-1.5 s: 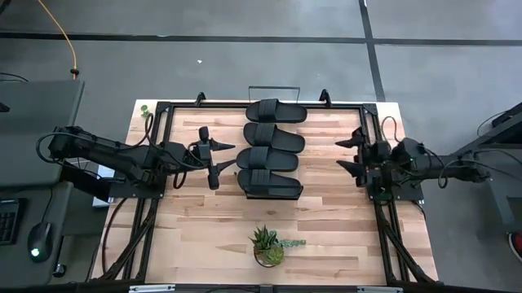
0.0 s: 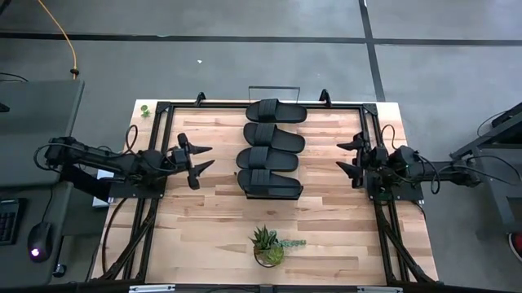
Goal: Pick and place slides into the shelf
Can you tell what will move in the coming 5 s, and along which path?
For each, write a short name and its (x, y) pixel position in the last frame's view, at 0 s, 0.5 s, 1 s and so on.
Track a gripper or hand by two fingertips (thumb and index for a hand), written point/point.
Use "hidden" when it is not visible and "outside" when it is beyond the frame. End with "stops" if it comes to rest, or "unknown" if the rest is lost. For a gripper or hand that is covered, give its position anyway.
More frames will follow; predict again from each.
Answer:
robot's left gripper: (213, 149)/(216, 160) (207, 150)/(210, 160) (206, 151)/(209, 161) (208, 162)/(208, 174) (207, 167)/(207, 178) (207, 166)/(207, 178) (207, 166)/(206, 177) (207, 165)/(206, 177) (207, 165)/(206, 176) (207, 175)/(205, 186) (208, 175)/(205, 186)
robot's right gripper: (335, 162)/(336, 146) (334, 159)/(334, 144) (333, 159)/(334, 144) (334, 168)/(333, 152) (327, 163)/(328, 148) stops

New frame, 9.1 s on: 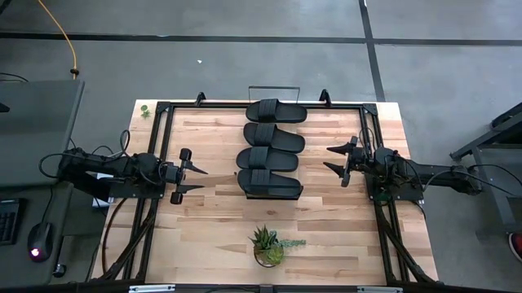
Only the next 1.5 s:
human hand: outside (0, 265)/(11, 250) (19, 247)/(34, 226) (18, 249)/(34, 228)

